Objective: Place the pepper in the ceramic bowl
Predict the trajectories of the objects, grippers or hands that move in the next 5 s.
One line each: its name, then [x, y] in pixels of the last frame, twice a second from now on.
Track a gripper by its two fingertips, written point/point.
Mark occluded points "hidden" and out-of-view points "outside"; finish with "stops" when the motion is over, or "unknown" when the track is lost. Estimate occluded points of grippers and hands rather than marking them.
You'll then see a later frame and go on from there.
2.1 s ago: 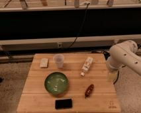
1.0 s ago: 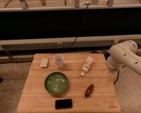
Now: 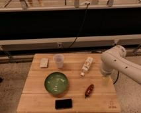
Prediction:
robot's right gripper: [103, 85]/[98, 69] [100, 88]/[92, 73] [98, 91]/[88, 77] [97, 92]/[87, 79] [94, 93]/[82, 81] [93, 93]/[81, 81] [93, 94]/[81, 81] stops

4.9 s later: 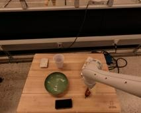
robot's right gripper: [92, 95]/[82, 82] [92, 95]/[81, 82] [92, 95]/[82, 82] [92, 95]/[82, 82] [92, 96]/[82, 83] [92, 96]/[82, 83] [92, 96]/[81, 83] [92, 96]/[81, 84] stops

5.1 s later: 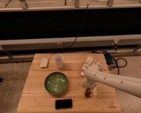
dark red pepper: [89, 91] [89, 91] [89, 91] [89, 91] [89, 90] [89, 90] [88, 89] [88, 88] [84, 86] [78, 82] [70, 80]
robot's right gripper: [93, 96]/[81, 85] [93, 96]/[81, 85] [93, 96]/[81, 86] [93, 96]/[81, 86] [91, 94]/[83, 88] [88, 92]/[86, 90] [88, 91]/[87, 90] [88, 90]/[87, 90] [84, 86]/[83, 86] [79, 84]/[78, 83] [71, 81]/[70, 81]

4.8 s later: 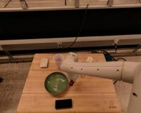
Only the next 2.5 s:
dark red pepper: [73, 80] [66, 80] [65, 79] [64, 79] [63, 79] [62, 79]
robot's right gripper: [73, 82]/[72, 82] [67, 81]/[67, 81] [67, 81]/[66, 81] [65, 81]/[64, 80] [66, 81]/[62, 80] [67, 82]/[60, 80]

